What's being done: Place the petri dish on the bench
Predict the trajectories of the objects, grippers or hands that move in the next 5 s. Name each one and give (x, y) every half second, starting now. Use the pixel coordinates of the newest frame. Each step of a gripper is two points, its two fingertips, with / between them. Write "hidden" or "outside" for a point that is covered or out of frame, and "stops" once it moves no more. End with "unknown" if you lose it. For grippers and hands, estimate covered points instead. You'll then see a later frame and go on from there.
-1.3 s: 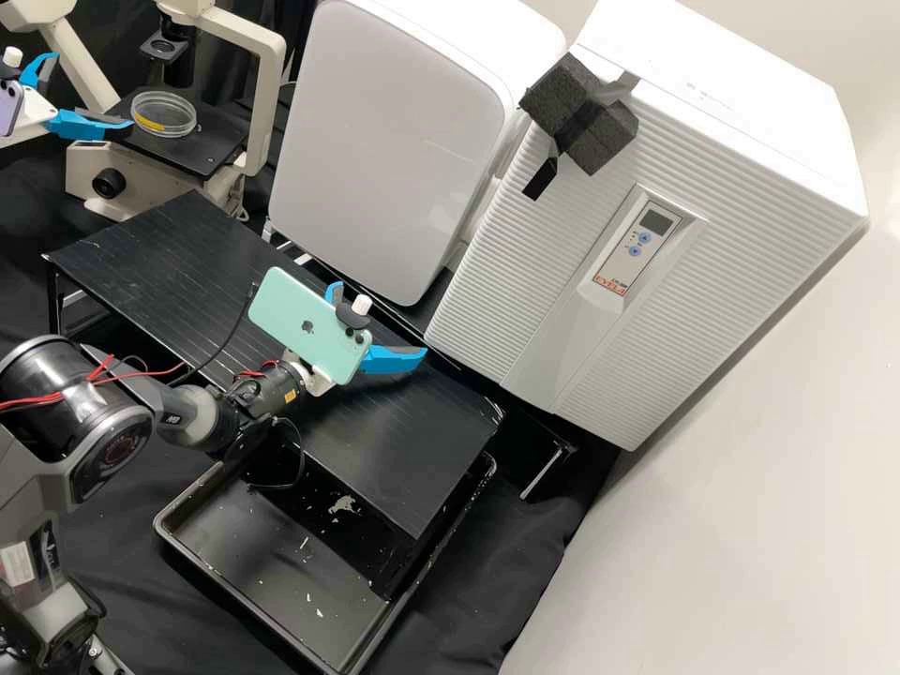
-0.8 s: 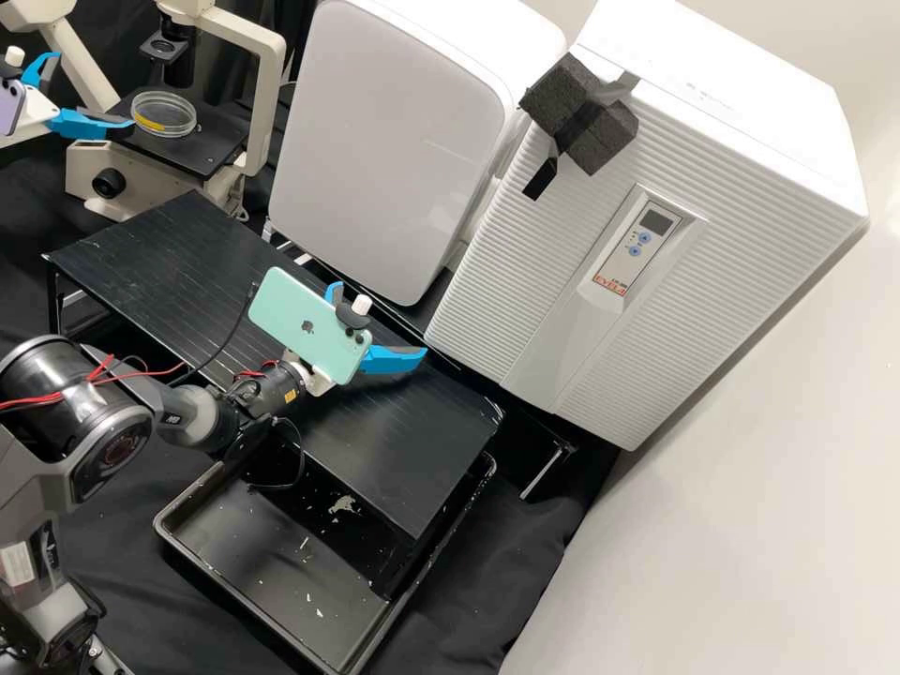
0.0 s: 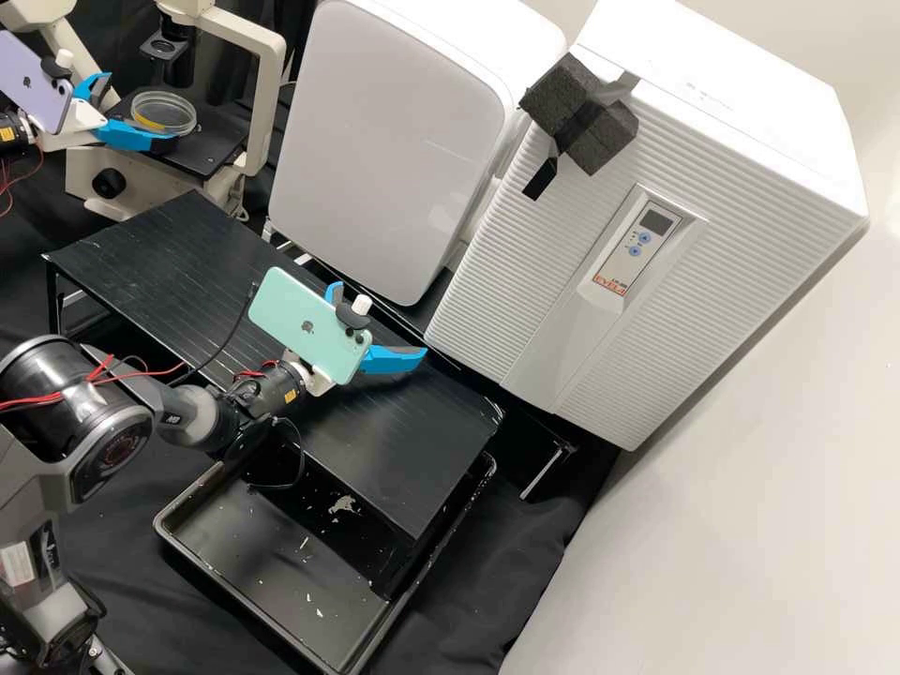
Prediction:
clear petri dish with yellow tape: (163, 114) (163, 114) (163, 114) (163, 114) (169, 116) (175, 120) (170, 122) (154, 137) (179, 176) (219, 248) (248, 293)
left gripper: (111, 73)/(177, 135) (124, 80)/(187, 136) (128, 80)/(194, 138) (138, 83)/(197, 138) (148, 89)/(196, 137) (155, 93)/(195, 134) (149, 95)/(190, 135) (135, 110)/(170, 152) (167, 144)/(186, 193) (221, 214)/(220, 271) (257, 260)/(246, 318)

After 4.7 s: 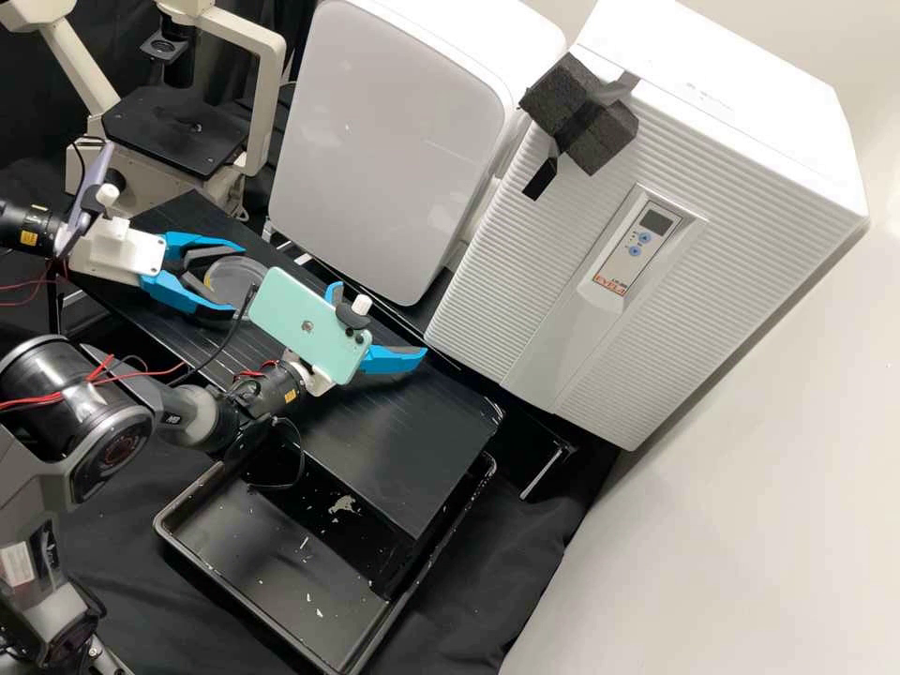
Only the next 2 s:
clear petri dish with yellow tape: (236, 284) (256, 298) (258, 304) stops
left gripper: (245, 250)/(236, 311) (266, 267)/(253, 322) (268, 271)/(255, 327) (253, 266)/(239, 330) (187, 193)/(194, 282)

